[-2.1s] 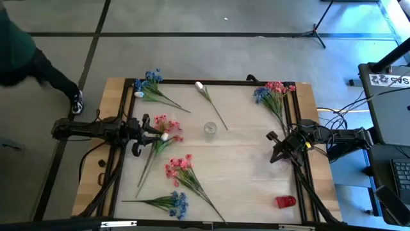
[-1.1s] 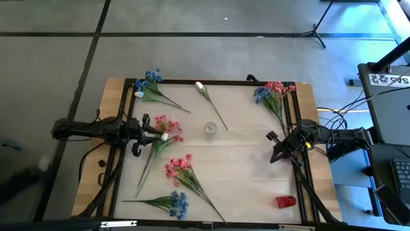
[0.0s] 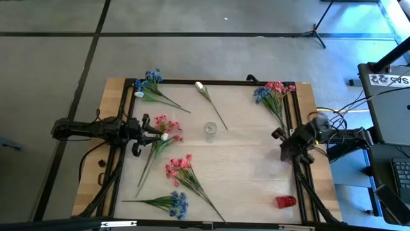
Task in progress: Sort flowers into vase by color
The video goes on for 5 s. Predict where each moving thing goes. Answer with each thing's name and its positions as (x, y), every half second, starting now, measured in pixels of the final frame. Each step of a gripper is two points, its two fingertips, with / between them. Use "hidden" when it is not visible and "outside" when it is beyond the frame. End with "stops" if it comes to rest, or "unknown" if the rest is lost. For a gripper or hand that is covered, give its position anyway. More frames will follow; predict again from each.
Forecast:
white tulip: (209, 102) (209, 102) (209, 102) (209, 102) (210, 102) (210, 102) (214, 108) (235, 132) (235, 138) (235, 142) (235, 138)
robot's right gripper: (283, 159)/(282, 158) (259, 136)/(259, 135) (240, 119)/(240, 118) (216, 111)/(221, 107) (210, 101)/(216, 97) (216, 110)/(220, 106) (224, 121)/(224, 120) (243, 146)/(243, 145) (230, 141)/(235, 136) (225, 130)/(230, 126) (227, 128)/(228, 128)

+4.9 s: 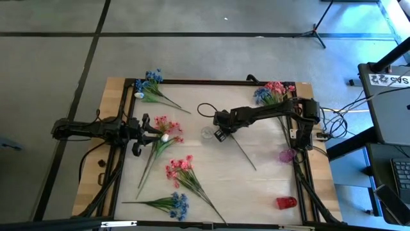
white tulip: (236, 142) (233, 123) (206, 111) (206, 104) (202, 112) (198, 117) (195, 118) stops
robot's right gripper: (226, 129)/(228, 127) (225, 110)/(226, 110) (203, 103)/(203, 103) (205, 95)/(205, 94) (200, 102)/(200, 102) (200, 114)/(204, 108) (228, 106)/(236, 101) (257, 125)/(264, 119) (274, 149)/(276, 140) (286, 157)/(286, 142) (294, 160)/(293, 146)

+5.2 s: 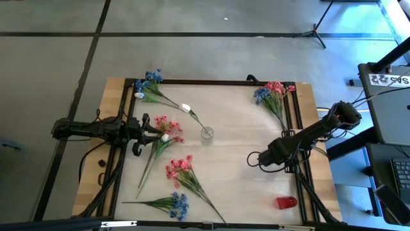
robot's right gripper: (294, 159)/(293, 147) (293, 157)/(293, 150) (282, 149)/(281, 142) (277, 139)/(276, 131) (274, 139)/(273, 132) (273, 139)/(272, 132) (271, 140)/(271, 132) (269, 141)/(269, 127) (251, 120)/(261, 111) (257, 101)/(265, 99) (261, 107)/(269, 105)

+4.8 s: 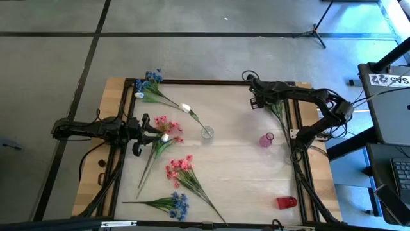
blue flower bunch: (270, 105) (255, 109) (246, 106) (242, 97) (249, 91) (265, 99) (276, 110) (273, 119) (271, 119) stops
robot's right gripper: (264, 102)/(272, 101) (245, 112)/(252, 109) (246, 111)/(252, 107) (241, 106)/(242, 106) (247, 91)/(247, 91) (263, 110)/(263, 109) (274, 116)/(274, 116) (269, 124)/(269, 122) (269, 125)/(269, 119) (272, 124)/(274, 114) (267, 128)/(269, 118)

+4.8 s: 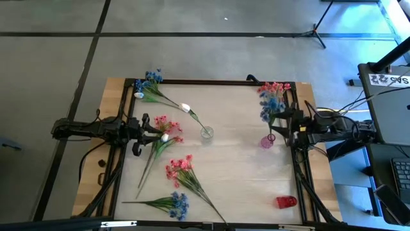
blue flower bunch: (272, 114) (270, 119) (269, 124) stops
robot's left gripper: (162, 133)/(161, 138) (162, 133)/(161, 138) (162, 133)/(161, 138) (162, 133)/(161, 138) (162, 133)/(161, 138) (149, 124)/(146, 129) (150, 140)/(145, 145) (170, 182)/(165, 187) (169, 201)/(167, 206) (158, 198)/(158, 203) (155, 203)/(156, 208)
robot's right gripper: (269, 126)/(271, 116) (268, 134)/(269, 127) (280, 131)/(280, 126) (290, 137)/(289, 133) (282, 153)/(281, 151) (290, 152)/(287, 150) (306, 134)/(303, 131) (291, 123)/(290, 119) (294, 123)/(292, 120) (290, 125)/(289, 121) (284, 127)/(282, 123)

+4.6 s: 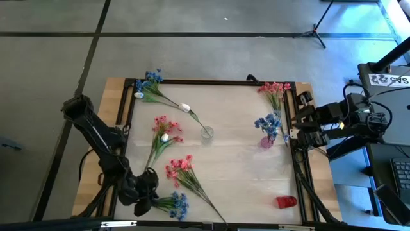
blue flower bunch: (165, 205) (166, 203) (168, 202) (172, 197) (185, 186) (204, 170) (224, 145) (236, 133) (245, 123) (253, 126) (257, 127)
pink flower bunch: (190, 182) (190, 182) (190, 182) (193, 180) (201, 175) (208, 171) stops
robot's left gripper: (158, 198)/(158, 204) (157, 204)/(157, 209) (162, 206)/(162, 212) (168, 201)/(168, 202) (187, 194)/(187, 194) (198, 171)/(198, 171) (221, 153)/(221, 153) (241, 152)/(241, 152) (239, 134)/(239, 134) (239, 140)/(239, 140) (242, 132)/(242, 132)
robot's right gripper: (289, 125)/(288, 121) (283, 127)/(281, 123) (280, 127)/(278, 123) (277, 127)/(275, 124) (271, 131)/(270, 128) (257, 138)/(255, 135) (256, 127)/(255, 124) (252, 143)/(249, 137) (246, 136)/(242, 122) (237, 139)/(233, 126) (242, 144)/(236, 131)

